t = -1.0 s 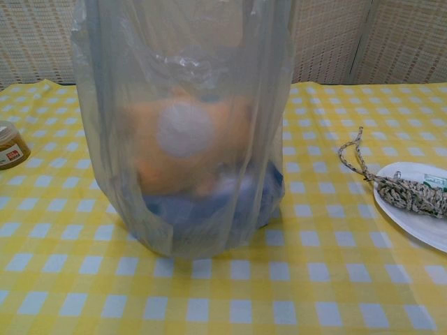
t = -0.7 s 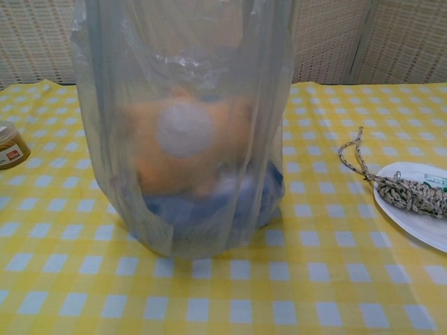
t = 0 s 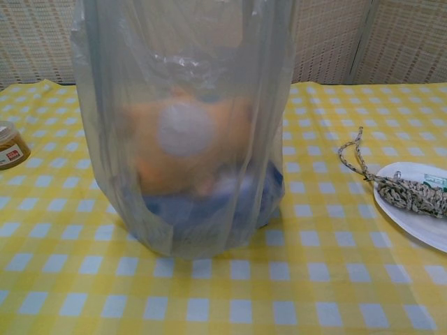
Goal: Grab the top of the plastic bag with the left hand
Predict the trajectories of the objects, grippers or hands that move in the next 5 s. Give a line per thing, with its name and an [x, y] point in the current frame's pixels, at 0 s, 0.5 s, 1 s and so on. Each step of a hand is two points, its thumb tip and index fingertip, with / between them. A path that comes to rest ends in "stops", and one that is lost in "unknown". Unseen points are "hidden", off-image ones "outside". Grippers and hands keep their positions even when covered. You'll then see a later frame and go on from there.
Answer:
translucent plastic bag with items inside: [186, 127] [186, 126] [185, 125] [185, 125] [185, 125] [189, 128] [195, 137] [202, 141] [206, 141] [208, 137] [211, 133]
left robot hand: outside outside outside outside outside [40, 25]/[170, 0] [94, 25]/[231, 0] [173, 28]/[291, 0] [252, 4]/[349, 0] [299, 0]/[385, 0] [311, 0]/[380, 0]

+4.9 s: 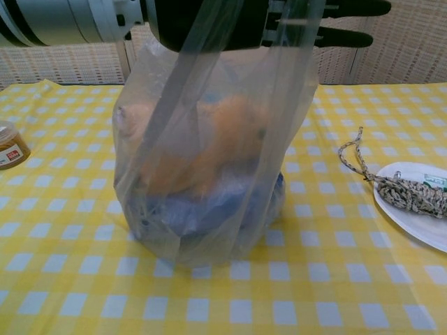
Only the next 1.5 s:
translucent plastic bag with items inside: [211, 134] [213, 128] [193, 123] [182, 120]
left robot hand: [316, 0]/[398, 0] [297, 0]/[332, 0] outside outside

